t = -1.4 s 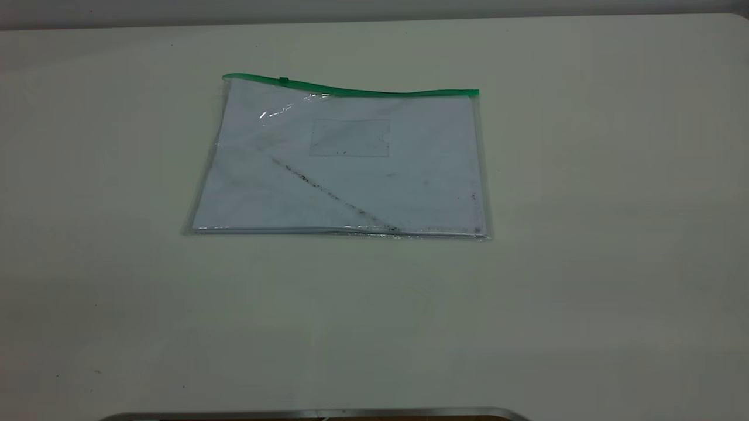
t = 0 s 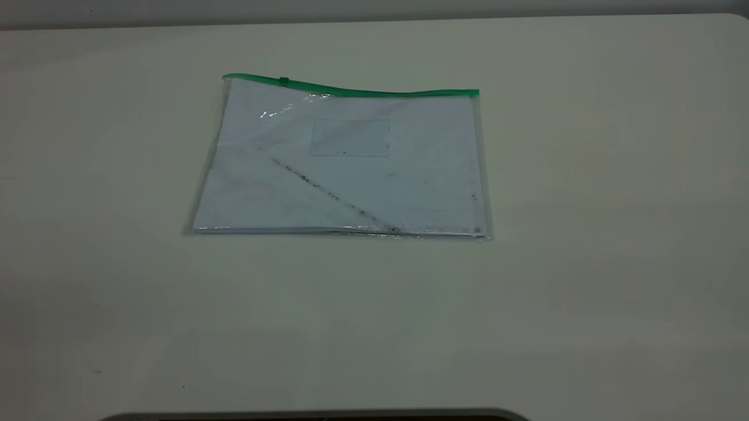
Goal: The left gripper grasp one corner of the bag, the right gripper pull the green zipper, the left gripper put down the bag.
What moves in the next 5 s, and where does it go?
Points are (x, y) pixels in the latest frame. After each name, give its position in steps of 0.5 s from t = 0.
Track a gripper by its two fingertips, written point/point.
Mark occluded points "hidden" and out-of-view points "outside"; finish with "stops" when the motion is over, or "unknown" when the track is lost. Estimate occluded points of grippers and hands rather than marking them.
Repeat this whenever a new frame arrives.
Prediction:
green zipper slider: (284, 81) (284, 81) (284, 81) (284, 81) (284, 81) (284, 81) (287, 80) (295, 80) (300, 72) (313, 49) (330, 22)
robot's left gripper: outside outside outside outside (26, 21)/(79, 16) (142, 72)/(180, 64) (213, 101)/(242, 92) (239, 108)/(260, 99) (264, 107)/(279, 100) (272, 100)/(274, 99) (285, 50)/(285, 50)

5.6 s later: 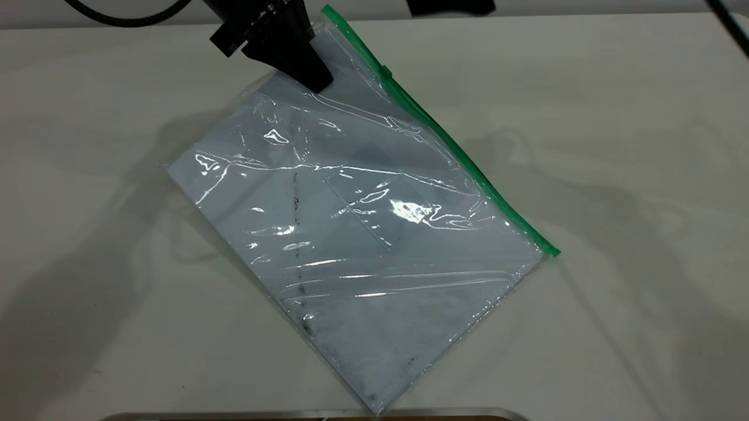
clear document bag with green zipper: (362, 213) (354, 206) (350, 200) (350, 200) (349, 200) (347, 201) (338, 198) (290, 149) (275, 113) (284, 105) (306, 134)
green zipper slider: (385, 72) (383, 66) (380, 55) (379, 55) (379, 58) (379, 61) (379, 66) (387, 89) (420, 175) (437, 190) (468, 209)
robot's left gripper: (331, 82)/(330, 85) (331, 74)/(329, 76) (328, 60)/(326, 63) (328, 60)/(326, 63) (328, 61)/(326, 63) (328, 61)/(326, 63) (326, 54)/(324, 57) outside outside outside outside
robot's right gripper: outside (394, 47)/(411, 37) (384, 43)/(400, 33) (365, 55)/(381, 44) (368, 62)/(372, 59) (367, 60)/(369, 59) (372, 70)/(373, 69) (375, 75)/(377, 74) (414, 181)/(415, 179) (437, 223)/(439, 222) (432, 136)/(450, 121)

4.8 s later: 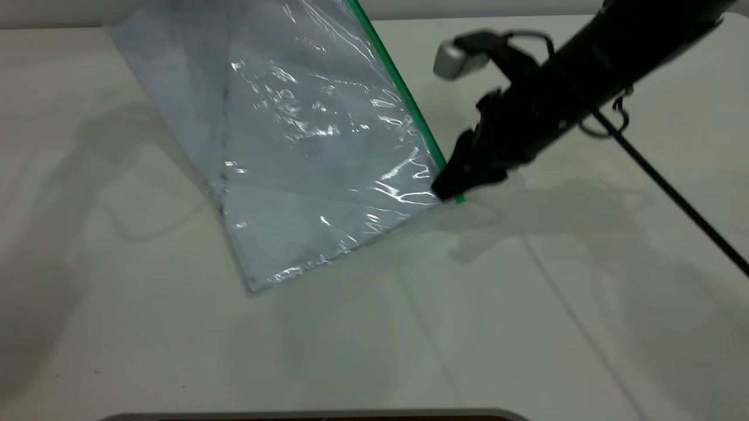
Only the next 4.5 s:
clear document bag with green zipper: (293, 105) (325, 176) (337, 227) stops
green zipper slider: (447, 188) (499, 241) (506, 246) stops
robot's left gripper: outside (321, 41)/(321, 43) outside outside outside outside outside outside outside outside
robot's right gripper: (435, 196)/(443, 189) outside outside outside outside outside outside outside outside outside

